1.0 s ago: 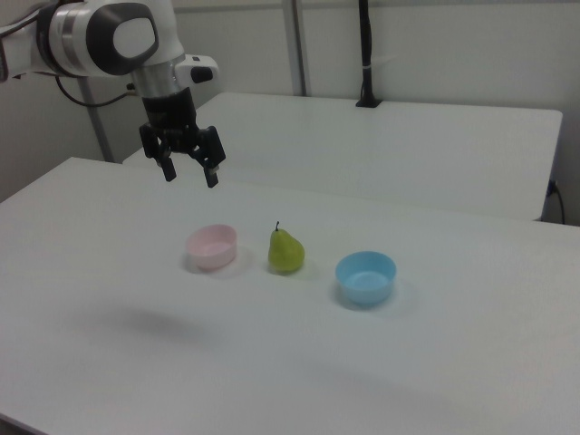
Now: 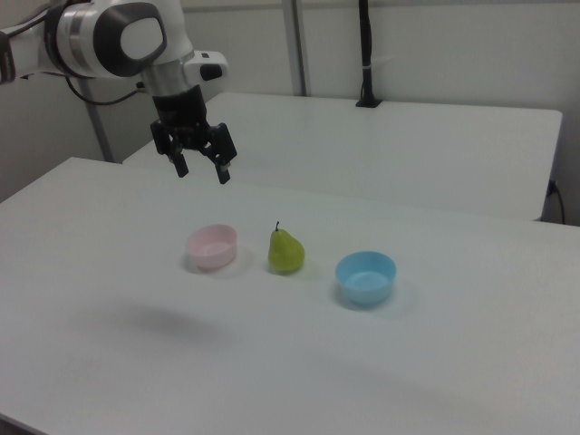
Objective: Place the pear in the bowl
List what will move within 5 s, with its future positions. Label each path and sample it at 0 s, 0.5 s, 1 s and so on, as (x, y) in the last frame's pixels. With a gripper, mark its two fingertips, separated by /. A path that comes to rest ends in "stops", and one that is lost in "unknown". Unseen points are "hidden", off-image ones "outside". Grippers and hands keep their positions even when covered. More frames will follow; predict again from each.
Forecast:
green pear: (285, 251) (285, 251) (285, 251) (285, 251) (284, 250) (267, 229) (247, 203) (228, 180) (216, 201) (206, 222) (207, 231)
gripper: (225, 182)/(187, 176) (265, 192)/(229, 187) (293, 225)/(259, 220) (296, 245)/(263, 241) (299, 252)/(267, 249) (299, 248)/(272, 246) (288, 207)/(259, 205) (240, 182)/(213, 180) (219, 201)/(194, 198) (220, 225)/(195, 223) (221, 233)/(197, 230)

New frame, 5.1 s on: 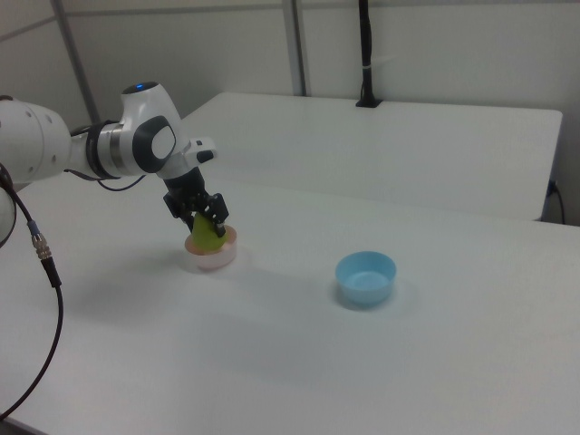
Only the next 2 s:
green pear: (208, 233) (210, 238) (213, 243) stops
gripper: (222, 235)/(197, 232) (227, 236)/(197, 232) (232, 209)/(202, 205) (215, 184)/(184, 179) (217, 178)/(183, 169)

